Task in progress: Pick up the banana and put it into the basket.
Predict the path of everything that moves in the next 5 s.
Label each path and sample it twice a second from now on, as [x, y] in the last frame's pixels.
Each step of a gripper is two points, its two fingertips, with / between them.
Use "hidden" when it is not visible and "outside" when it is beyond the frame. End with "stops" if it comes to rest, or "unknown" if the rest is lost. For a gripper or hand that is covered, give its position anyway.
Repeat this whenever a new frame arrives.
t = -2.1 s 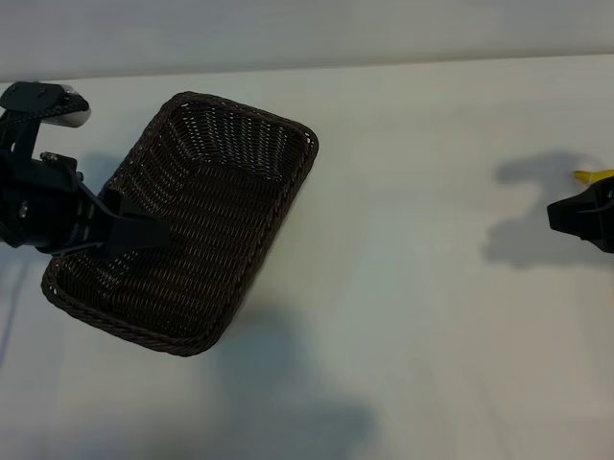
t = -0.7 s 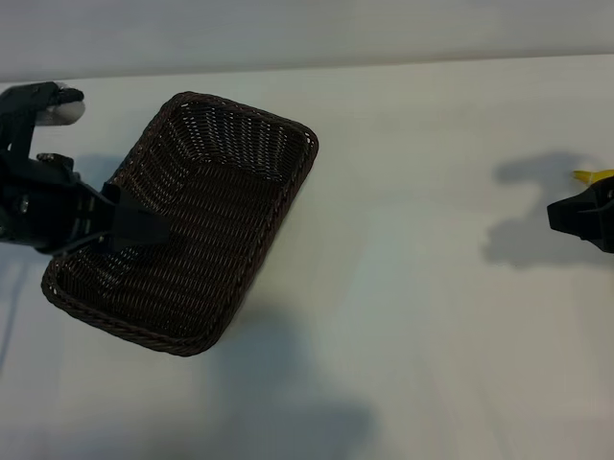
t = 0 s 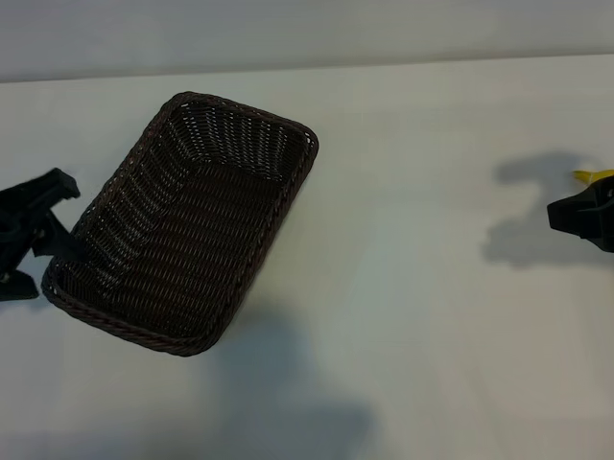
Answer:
dark brown wicker basket: [182, 223] [182, 223] [182, 223] [182, 223] [182, 223] [182, 223] [182, 223] [183, 223] [186, 218] [205, 203] [235, 181]
robot's left gripper: [32, 286]/[78, 254] [31, 312]/[70, 267] [57, 351]/[94, 306] [64, 340]/[97, 296] [69, 334]/[101, 291] [86, 336]/[117, 296] [93, 329]/[121, 291] [97, 322]/[120, 290] [109, 317]/[120, 300] [106, 304]/[115, 290] [116, 225]/[129, 215]

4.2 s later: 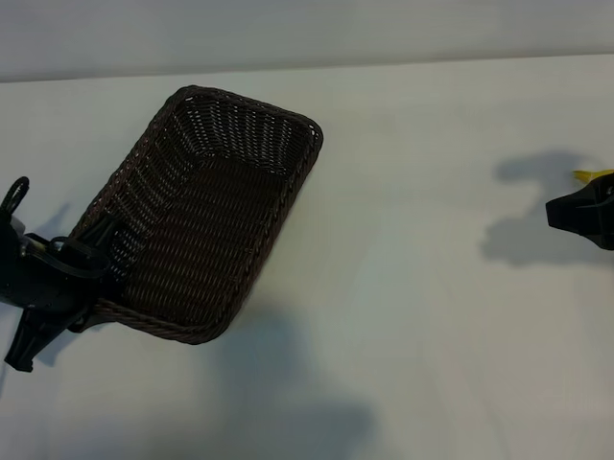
dark brown wicker basket: [189, 215] [219, 193] [250, 171] [281, 174] [314, 209] [334, 225] stops
robot's left gripper: [110, 315]/[119, 301] [107, 295]/[118, 282] [128, 180]/[142, 173] [151, 156]/[164, 154] [201, 193]/[214, 193] [226, 208]/[239, 208] [228, 205]/[241, 205] [221, 206]/[253, 205] [208, 198]/[248, 197] [182, 160]/[225, 162] [151, 127]/[196, 131]

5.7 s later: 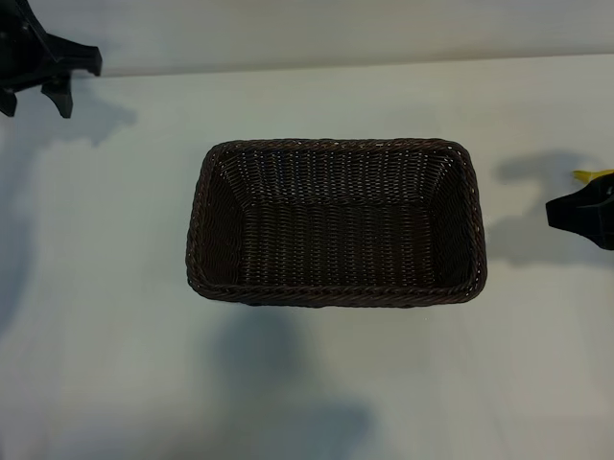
robot's left gripper: [13, 105]/[65, 107] outside/[37, 64] outside outside outside outside outside stops
robot's right gripper: [556, 215]/[599, 205] [556, 215]/[599, 205] [556, 215]/[599, 205] [556, 215]/[599, 205] [556, 215]/[599, 205] [558, 209]/[602, 201] [559, 202]/[604, 197] [546, 161]/[589, 161] [590, 165]/outside outside outside

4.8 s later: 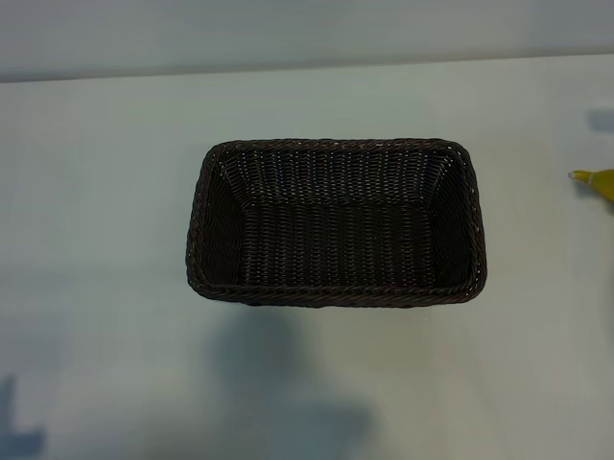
yellow banana: [601, 183] [601, 183] [601, 183] [596, 190] [600, 154] [591, 123] [519, 171] [424, 162] [352, 176] [352, 201] [353, 226]
robot's right gripper: outside outside outside outside outside outside [523, 186]/[556, 176] [430, 171]/[457, 151] [366, 189]/[381, 159] [365, 229]/[379, 202] [364, 230]/[378, 201]

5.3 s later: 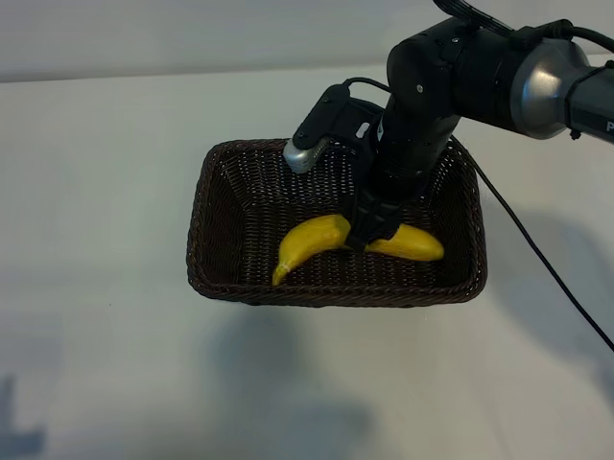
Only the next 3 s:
robot's right gripper: [363, 237]/[383, 199] [364, 183]/[389, 145] [424, 132]/[462, 108] [587, 93]/outside outside outside outside

